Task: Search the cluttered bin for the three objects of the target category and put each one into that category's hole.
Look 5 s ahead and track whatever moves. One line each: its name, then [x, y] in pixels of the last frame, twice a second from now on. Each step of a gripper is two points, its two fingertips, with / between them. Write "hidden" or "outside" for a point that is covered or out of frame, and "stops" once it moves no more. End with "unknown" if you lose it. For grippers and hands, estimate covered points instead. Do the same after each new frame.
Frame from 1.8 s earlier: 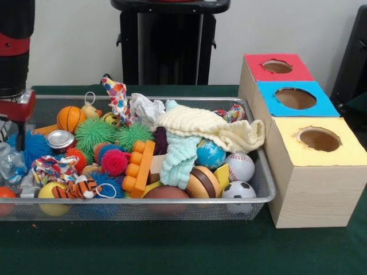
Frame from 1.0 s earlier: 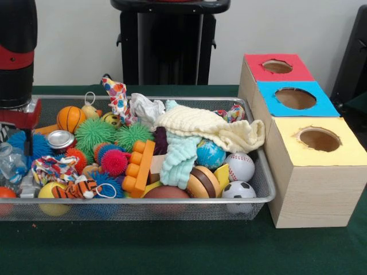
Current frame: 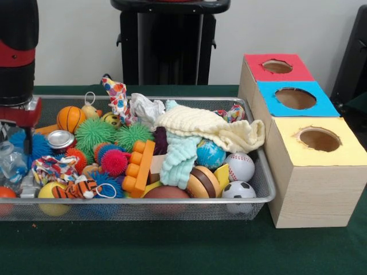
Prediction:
robot gripper: [0, 149]/[28, 154] [9, 132]/[20, 133] [3, 121]/[23, 124] [10, 131]/[38, 134] [20, 145]/[51, 148] [11, 143]/[42, 147] [1, 141]/[33, 144] [2, 146]/[33, 148] [0, 147]/[23, 150] [0, 151]/[24, 153] [0, 155]/[27, 156]

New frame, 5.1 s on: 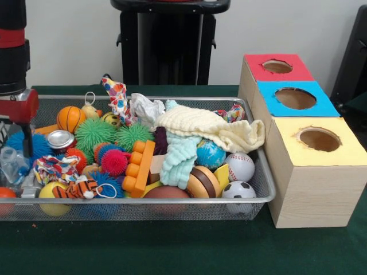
robot gripper: [0, 155]/[28, 157] [6, 157]/[28, 158] [18, 157]/[29, 157] [19, 155]/[40, 156] [11, 152]/[45, 154] [5, 148]/[39, 150] [9, 150]/[43, 151] [8, 148]/[41, 150] [6, 147]/[40, 148] [15, 151]/[47, 154] [11, 151]/[43, 153]

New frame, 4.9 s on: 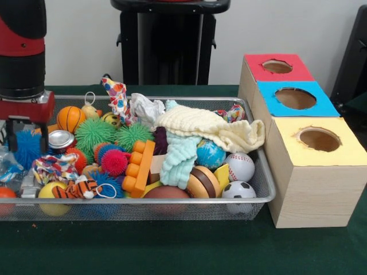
robot gripper: [13, 151]/[45, 154] [2, 148]/[34, 150] [0, 144]/[26, 146] [0, 130]/[6, 133] [0, 127]/[1, 131] [0, 133]/[10, 135] [0, 135]/[18, 137] [0, 137]/[25, 139] [2, 139]/[33, 141] [7, 141]/[40, 142] [8, 141]/[40, 142]

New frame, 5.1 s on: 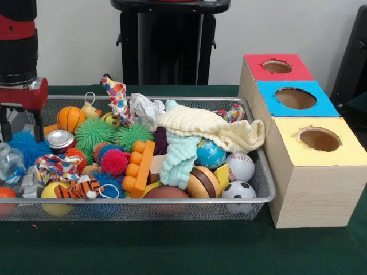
robot gripper: [7, 141]/[40, 142] [7, 142]/[39, 144] [2, 145]/[34, 147] [0, 144]/[20, 146] [0, 146]/[21, 148] [0, 148]/[19, 149] [0, 154]/[11, 156] [0, 164]/[10, 166] [0, 168]/[21, 170] [2, 169]/[14, 169] [22, 174]/[32, 174]

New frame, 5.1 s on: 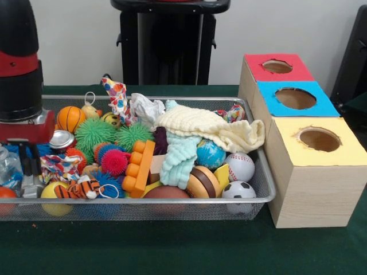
crushed clear plastic bottle: [8, 168] [8, 168] [8, 168] [8, 168] [8, 168] [8, 169] [8, 170] [7, 171] [6, 172] [7, 154] [8, 136]
crumpled polka-dot wrapper: [60, 168] [59, 151] stops
robot gripper: [27, 175]/[37, 175] [36, 141]/[44, 142] [28, 135]/[36, 136] [13, 143]/[22, 144] [0, 144]/[0, 146] [0, 175]/[0, 177] [2, 196]/[4, 198] [9, 190]/[19, 191] [7, 182]/[15, 184] [5, 147]/[13, 149] [32, 90]/[40, 91]

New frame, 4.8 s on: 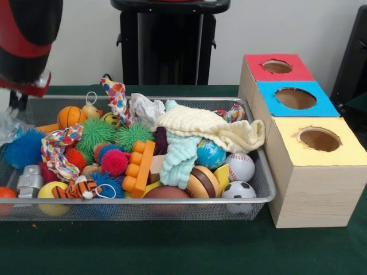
crushed clear plastic bottle: [8, 128] [8, 147] [7, 153] [7, 153] [7, 154] [9, 155] [11, 161] [5, 160] [4, 151] [6, 147] [6, 142]
crumpled polka-dot wrapper: [59, 151] [59, 151] [59, 151] [59, 151] [59, 151] [59, 151] [60, 151] [66, 150] [64, 145] [61, 149] [60, 151]
robot gripper: [13, 108]/[22, 110] [60, 62]/[68, 63] [30, 86]/[54, 88] [4, 114]/[16, 116] [2, 131]/[21, 132] [2, 154]/[34, 155] [3, 175]/[37, 177] [22, 175]/[52, 176] [17, 160]/[48, 162] [6, 156]/[37, 160] [1, 148]/[27, 152]

